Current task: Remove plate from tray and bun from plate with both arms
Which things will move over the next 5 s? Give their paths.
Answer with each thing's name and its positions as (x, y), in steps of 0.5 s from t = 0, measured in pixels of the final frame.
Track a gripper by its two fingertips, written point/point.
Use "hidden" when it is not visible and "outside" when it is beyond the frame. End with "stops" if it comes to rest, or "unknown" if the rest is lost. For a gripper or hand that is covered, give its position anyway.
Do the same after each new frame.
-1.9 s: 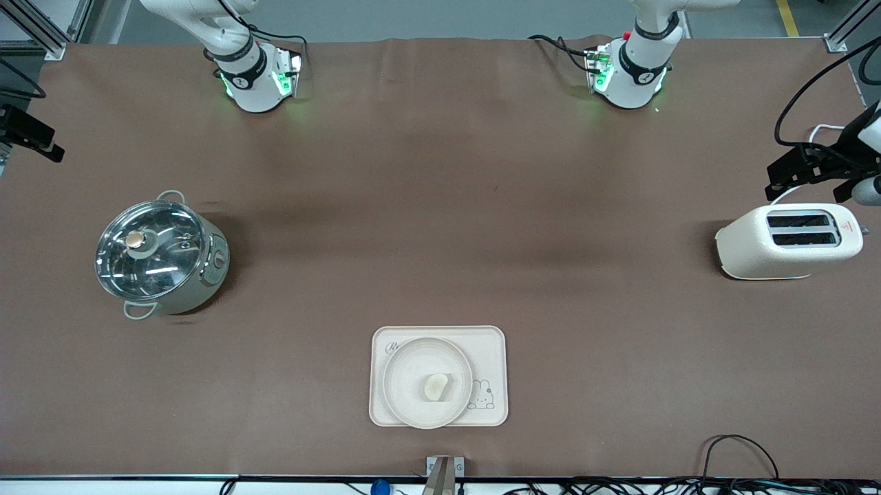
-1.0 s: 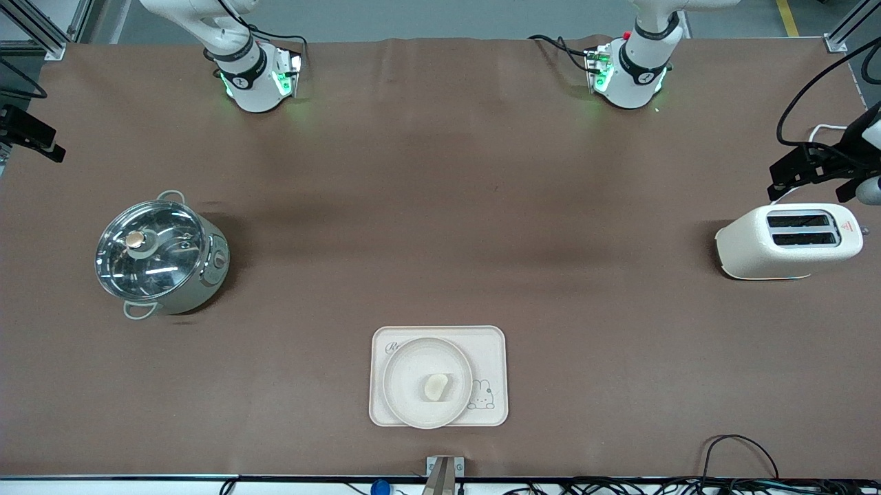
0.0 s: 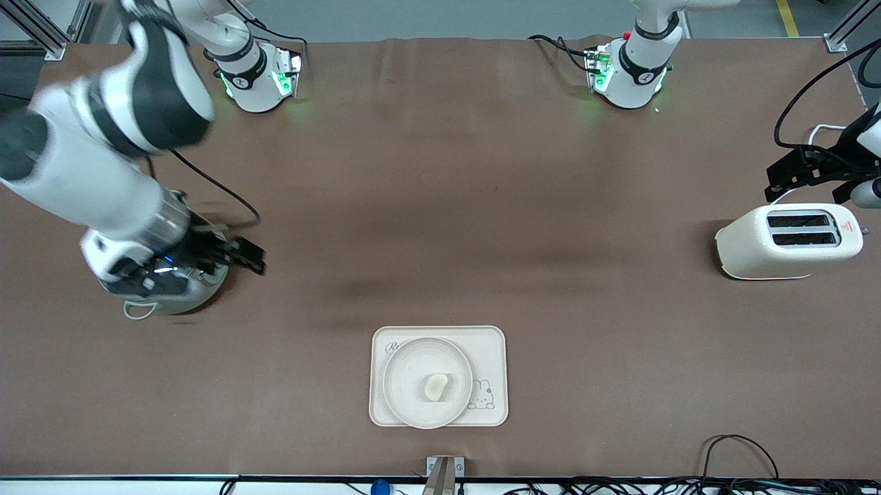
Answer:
round cream plate: (427, 382) (427, 382) (427, 382) (427, 382) (427, 382) (427, 382) (428, 382) (434, 380) (441, 368) (450, 327) (454, 284)
small pale bun: (436, 386) (436, 386) (436, 386) (436, 386) (436, 386) (436, 386) (437, 386) (443, 384) (450, 372) (458, 331) (462, 287)
robot's left gripper: (770, 197)/(832, 198) (770, 197)/(832, 198) (769, 197)/(832, 198) (769, 197)/(831, 198) (769, 197)/(831, 198) (768, 197)/(831, 198) (768, 197)/(831, 198) (766, 197)/(829, 198) (764, 196)/(827, 199) (764, 196)/(827, 199) (751, 190)/(812, 194)
robot's right gripper: (218, 272)/(264, 272) (334, 336)/(373, 343) (371, 374)/(404, 379) (374, 385)/(400, 386) (375, 387)/(394, 387) (378, 388)/(388, 388) (386, 388)/(388, 388) (393, 385)/(395, 385) (395, 385)/(396, 385) (402, 350)/(404, 350) (413, 288)/(415, 288)

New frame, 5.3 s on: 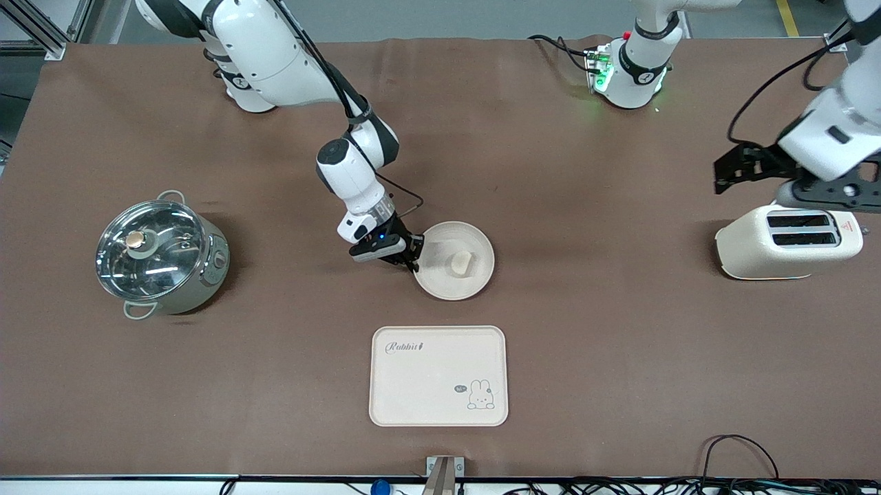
small pale bun: (461, 263) (460, 260) hidden hidden hidden hidden hidden hidden hidden hidden (617, 308)
robot's left gripper: (720, 189)/(779, 193) (601, 214)/(653, 218) (488, 260)/(530, 264) (450, 274)/(488, 278) (441, 271)/(476, 275) (448, 272)/(459, 272) (503, 279)/(505, 279) (622, 316)/(625, 317) (604, 319)/(624, 325) (628, 323)/(670, 335) (672, 271)/(727, 283)
robot's right gripper: (415, 271)/(416, 271) (407, 269)/(421, 266) (356, 262)/(393, 261) (208, 227)/(253, 228) (82, 186)/(132, 192) (34, 165)/(90, 173) (17, 176)/(74, 183) stops

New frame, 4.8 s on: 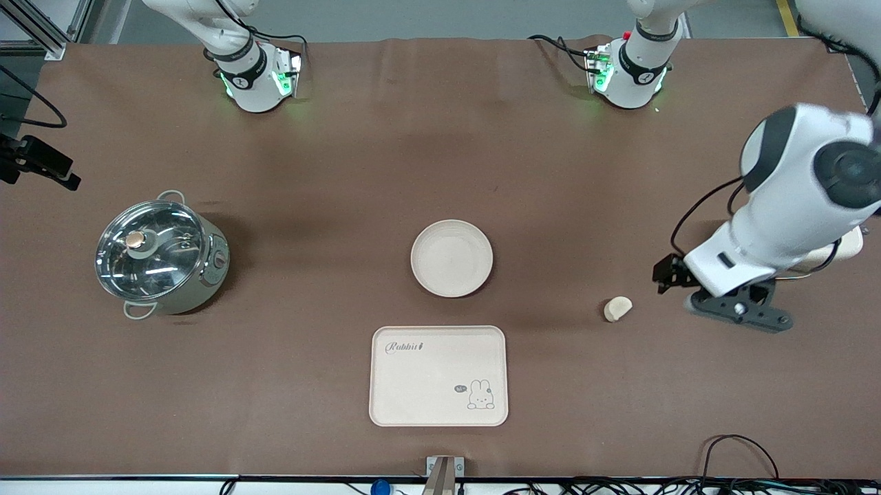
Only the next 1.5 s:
robot's left gripper: (663, 289)/(716, 302) (717, 226)/(778, 231) (742, 175)/(807, 178) (743, 177)/(806, 180)

